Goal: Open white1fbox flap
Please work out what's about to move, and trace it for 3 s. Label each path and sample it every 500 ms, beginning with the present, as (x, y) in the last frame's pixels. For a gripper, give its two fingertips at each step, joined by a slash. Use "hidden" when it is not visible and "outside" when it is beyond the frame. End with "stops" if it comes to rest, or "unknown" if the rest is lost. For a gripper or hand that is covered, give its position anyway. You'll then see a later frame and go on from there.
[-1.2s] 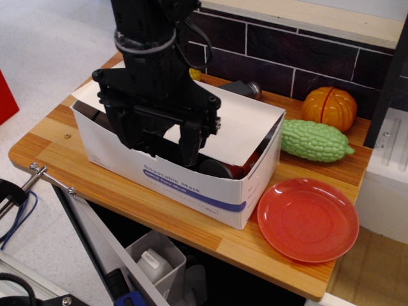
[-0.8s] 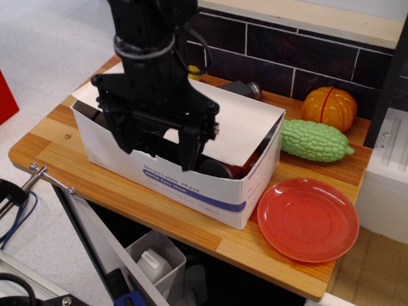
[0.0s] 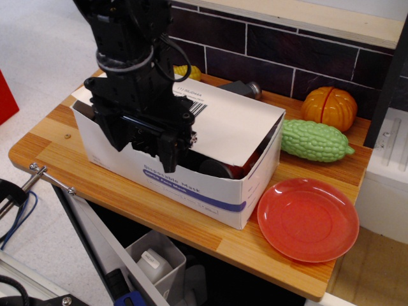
white box flap: (181, 112) (181, 108) (181, 104) (186, 83) (194, 52) (203, 46) (213, 40)
black robot gripper: (119, 151)/(170, 172) (117, 140)/(167, 162) (114, 128)/(164, 151) (119, 90)/(169, 115) (128, 34)/(180, 60) (146, 25)/(196, 48) (163, 15)/(213, 37)

